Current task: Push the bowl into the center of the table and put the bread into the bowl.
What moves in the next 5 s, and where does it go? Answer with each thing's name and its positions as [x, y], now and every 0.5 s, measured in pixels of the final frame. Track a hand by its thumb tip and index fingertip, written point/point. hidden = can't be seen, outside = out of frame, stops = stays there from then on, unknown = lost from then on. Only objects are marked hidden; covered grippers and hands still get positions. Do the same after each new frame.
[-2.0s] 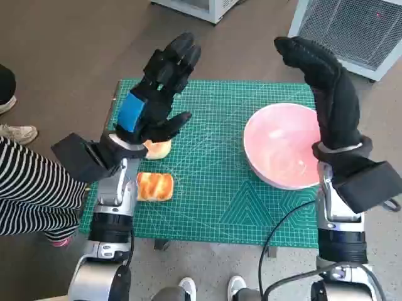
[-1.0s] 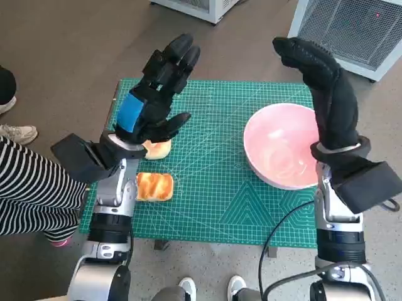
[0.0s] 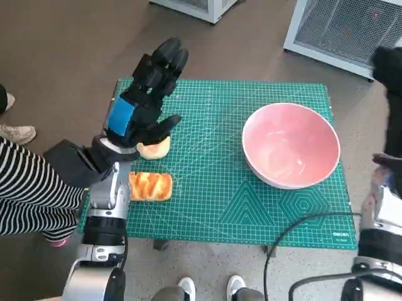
pink bowl: [291, 146] [291, 146] [291, 146] [284, 147] [260, 146] [241, 148] [227, 150] [224, 151] stops
left robot hand: [180, 117]/[185, 51] [179, 119]/[184, 53] [177, 121]/[183, 54] [175, 121]/[181, 55] [170, 124]/[177, 58] [164, 124]/[169, 59] [163, 125]/[165, 62] [163, 127]/[164, 64] [167, 123]/[171, 56] [177, 116]/[183, 42] [183, 112]/[192, 31]
right robot hand: [401, 82]/[379, 51] [401, 86]/[381, 76] [387, 98]/[362, 95] [369, 105]/[341, 102] [336, 101]/[309, 101] [314, 95]/[286, 94] [299, 91]/[271, 90] [304, 79]/[274, 75] [315, 71]/[273, 59] [324, 71]/[262, 48] [324, 70]/[255, 47]

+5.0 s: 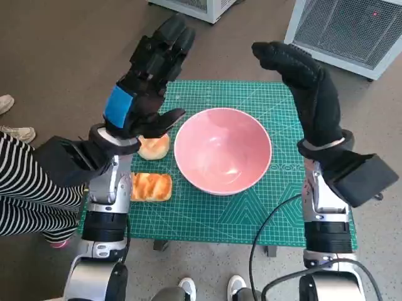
oblong ridged bread: [147, 187] [147, 187] [147, 187] [147, 187] [147, 187] [147, 187] [147, 187] [150, 185] [148, 186] [148, 176] [163, 135]
left robot hand: [183, 112]/[192, 31] [177, 119]/[187, 33] [131, 161]/[158, 75] [122, 189]/[159, 120] [121, 206]/[161, 151] [130, 208]/[164, 162] [138, 206]/[168, 165] [142, 202]/[170, 167] [138, 198]/[165, 174] [138, 187]/[165, 162] [156, 149]/[184, 119]
right robot hand: [324, 70]/[255, 47] [325, 71]/[255, 46] [332, 75]/[263, 48] [335, 75]/[266, 46] [337, 75]/[268, 47] [337, 78]/[269, 50] [338, 80]/[270, 53] stops

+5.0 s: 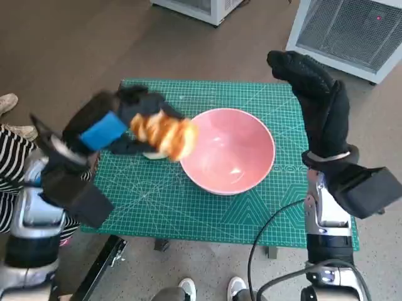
oblong ridged bread: [163, 135] [222, 116] [229, 134] [219, 150] [219, 156] stops
left robot hand: [156, 149]/[184, 119] [210, 132]/[242, 100] [217, 146]/[247, 123] [214, 154]/[247, 118] [192, 142]/[227, 89] [156, 134]/[189, 73] [138, 134]/[169, 77] [134, 137]/[163, 90] [135, 145]/[163, 104] [139, 160]/[166, 120] [145, 166]/[169, 126]
right robot hand: [339, 82]/[271, 55] [342, 83]/[273, 55] [349, 88]/[278, 56] [358, 89]/[285, 56] [361, 89]/[288, 55] [362, 87]/[290, 55] [362, 86]/[290, 55] [361, 86]/[289, 55] [362, 87]/[290, 56] [364, 88]/[292, 57] [365, 91]/[292, 60]

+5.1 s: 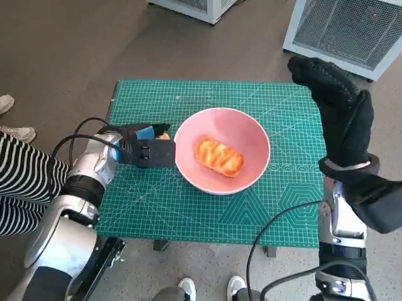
round bread bun: [154, 143] [154, 144] [151, 129] [168, 86] [198, 97] [224, 127] [226, 137] [242, 152] [244, 159] stops
left robot hand: [146, 166]/[170, 126] [146, 160]/[169, 131] [143, 144]/[167, 118] [154, 101]/[185, 69] [184, 110]/[218, 81] [209, 135]/[246, 109] [211, 142]/[248, 102] [216, 129]/[244, 65] [210, 118]/[221, 45] [204, 110]/[208, 39] [201, 110]/[208, 37]
right robot hand: [365, 92]/[292, 61] [365, 92]/[292, 61] [365, 92]/[292, 62] [363, 92]/[290, 62] [362, 93]/[289, 64] [363, 93]/[290, 63] [367, 91]/[293, 61] [371, 84]/[296, 52] [370, 75]/[297, 42] [374, 70]/[299, 36] [376, 67]/[301, 33]

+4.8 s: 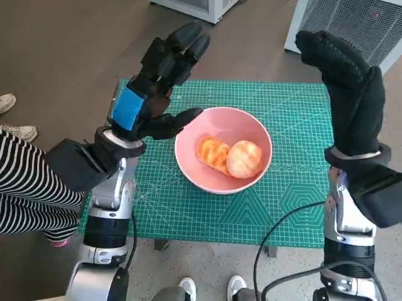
left robot hand: [202, 110]/[208, 37] [201, 109]/[208, 36] [200, 108]/[208, 35] [198, 109]/[206, 36] [197, 111]/[203, 37] [195, 112]/[201, 38] stops

